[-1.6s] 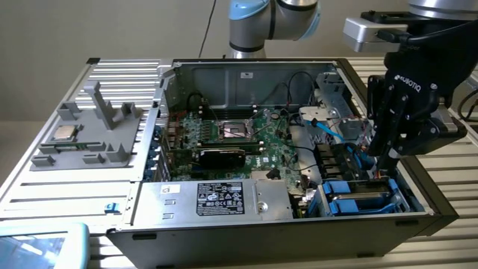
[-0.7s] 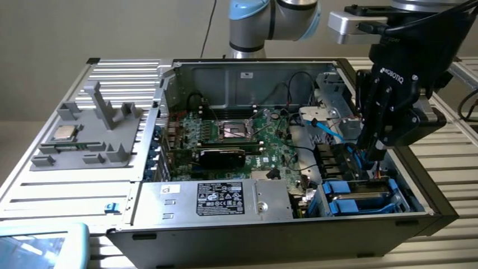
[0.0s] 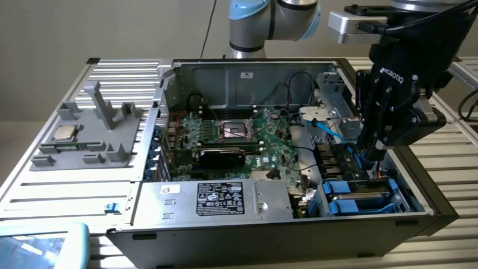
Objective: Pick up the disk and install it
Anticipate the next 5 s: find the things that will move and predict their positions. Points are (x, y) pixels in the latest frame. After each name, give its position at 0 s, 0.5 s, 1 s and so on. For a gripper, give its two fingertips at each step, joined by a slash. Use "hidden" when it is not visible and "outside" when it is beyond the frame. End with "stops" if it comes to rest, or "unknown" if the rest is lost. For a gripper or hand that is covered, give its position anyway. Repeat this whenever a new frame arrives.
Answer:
gripper: (365, 148)/(373, 158) (365, 148)/(373, 158) (365, 148)/(373, 158) (364, 148)/(372, 158) (364, 149)/(372, 159) (369, 152)/(377, 162) (366, 152)/(374, 162) (365, 156)/(373, 167) (363, 156)/(371, 167) stops

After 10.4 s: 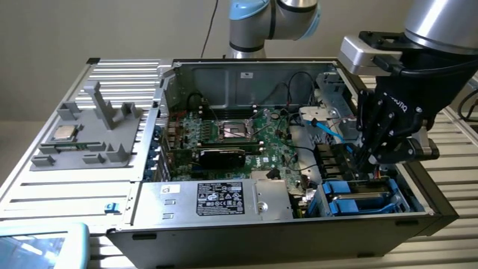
gripper: (363, 164)/(364, 167) (360, 165)/(362, 168) (359, 169)/(361, 172) (358, 172)/(359, 175) (358, 174)/(359, 177) stops

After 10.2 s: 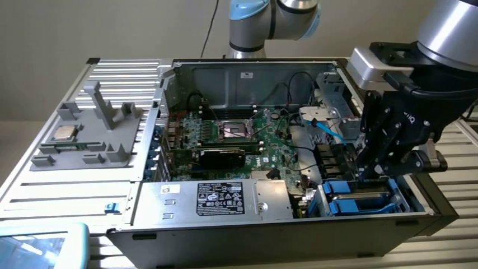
gripper: (363, 164)/(369, 176) (370, 159)/(377, 171) (374, 154)/(381, 165) (374, 153)/(380, 165) (374, 153)/(380, 164) (374, 153)/(380, 164) (374, 154)/(380, 164) (377, 158)/(377, 159) stops

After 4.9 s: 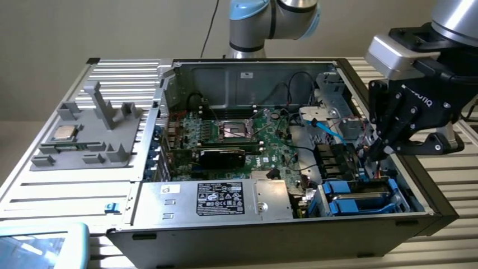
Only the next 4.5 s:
gripper: (376, 155)/(376, 156) (377, 155)/(377, 155) (378, 155)/(378, 155) (378, 154)/(379, 155) (378, 153)/(379, 154) (378, 151)/(378, 151) (377, 148)/(378, 149) (376, 145)/(377, 146) (375, 142)/(376, 142) (374, 139)/(374, 139)

